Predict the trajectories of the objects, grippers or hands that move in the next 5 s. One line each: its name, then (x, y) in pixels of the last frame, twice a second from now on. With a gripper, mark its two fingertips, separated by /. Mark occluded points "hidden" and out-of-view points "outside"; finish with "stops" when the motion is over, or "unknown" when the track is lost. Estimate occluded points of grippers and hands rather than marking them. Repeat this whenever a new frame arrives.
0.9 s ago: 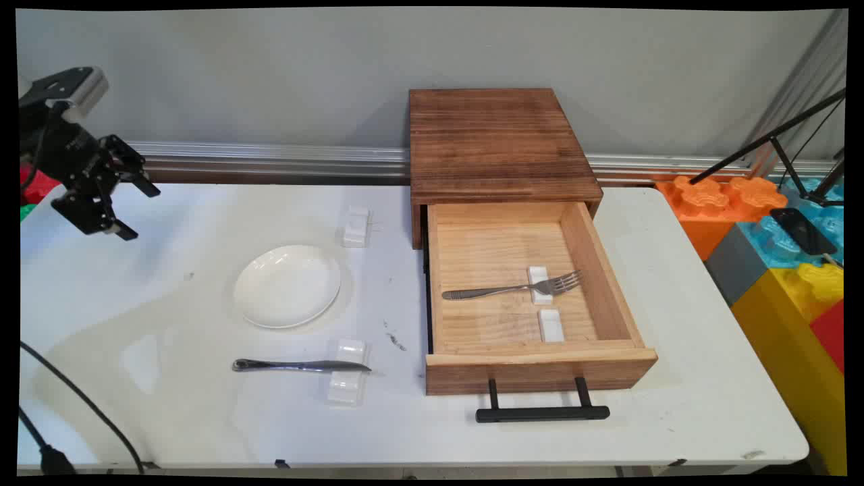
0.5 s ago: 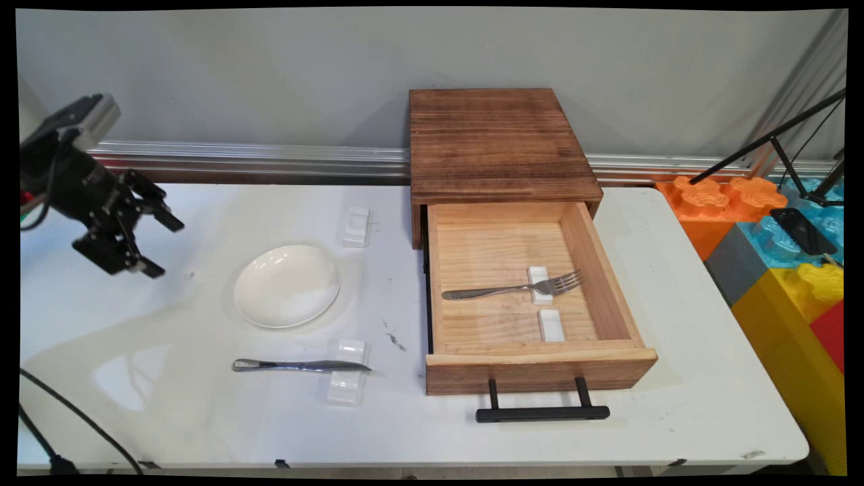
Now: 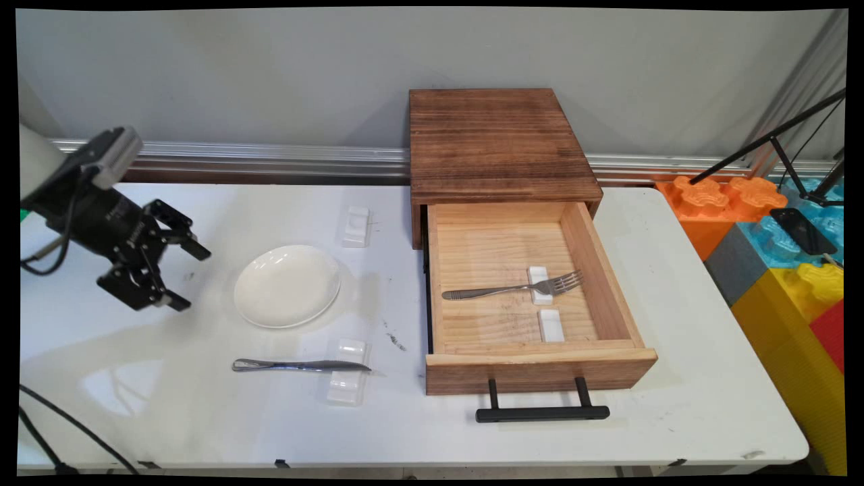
silver table knife: (301, 366) (301, 366) (301, 366) (301, 366) (301, 366) (301, 366) (301, 366) (301, 366) (300, 368) (297, 366) (292, 350)
black robot gripper: (208, 257)/(186, 306) (228, 277)/(207, 329) (254, 293)/(233, 346) (279, 310)/(259, 363) (297, 323)/(277, 377) (305, 330)/(285, 384) (309, 335)/(290, 389) (313, 342)/(296, 391) (311, 356)/(300, 383) (305, 363)/(300, 374) (300, 347)/(295, 359)

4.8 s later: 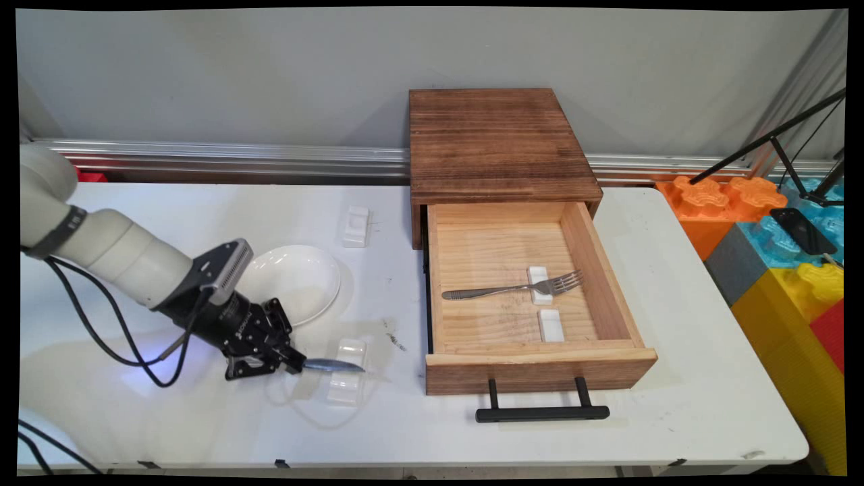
silver table knife: (296, 362) (288, 333) (301, 302) (342, 276) (401, 264) (461, 265) (510, 273) (534, 287) (537, 298) (534, 310) (526, 319)
black robot gripper: (302, 359)/(298, 370) (296, 330)/(290, 342) (310, 299)/(304, 311) (349, 273)/(345, 286) (408, 260)/(404, 273) (468, 263)/(464, 275) (517, 271)/(514, 283) (539, 284)/(537, 296) (542, 295)/(540, 307) (539, 308)/(536, 319) (532, 317)/(529, 327)

